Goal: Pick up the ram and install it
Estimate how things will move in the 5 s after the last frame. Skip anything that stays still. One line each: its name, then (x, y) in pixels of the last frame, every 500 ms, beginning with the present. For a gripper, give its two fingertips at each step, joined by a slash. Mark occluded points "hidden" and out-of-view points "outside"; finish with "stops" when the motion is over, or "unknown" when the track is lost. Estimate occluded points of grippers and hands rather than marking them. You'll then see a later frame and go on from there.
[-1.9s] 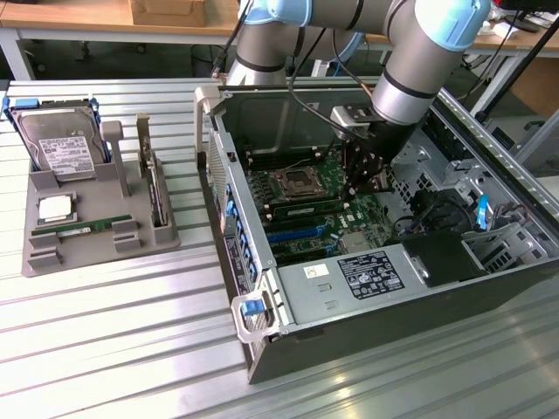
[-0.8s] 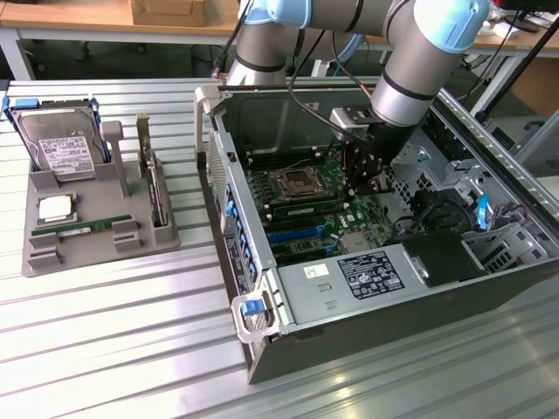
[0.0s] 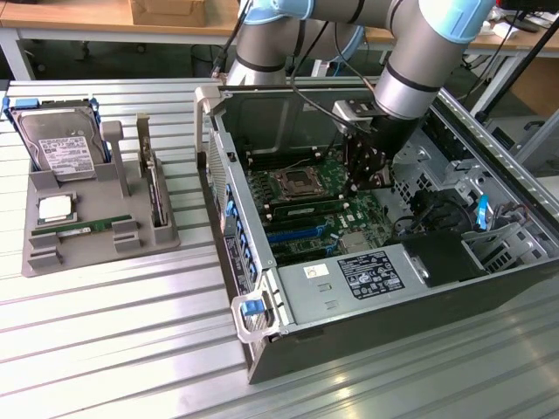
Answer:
gripper: (347, 196)/(348, 196) (349, 192)/(350, 192) (348, 193)/(349, 194) (344, 200)/(344, 200) (345, 198)/(345, 198) (322, 201)/(322, 201) (300, 204)/(300, 204) (285, 208)/(285, 209) (285, 207)/(285, 208) (298, 200)/(298, 201) (315, 199)/(315, 199)

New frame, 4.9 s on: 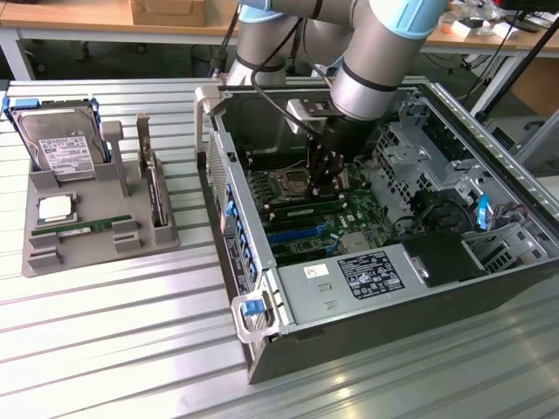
gripper: (311, 199)/(311, 199) (328, 197)/(329, 198) (348, 195)/(348, 195) (356, 193)/(356, 193) (362, 183)/(362, 183) (366, 176)/(366, 176) stops

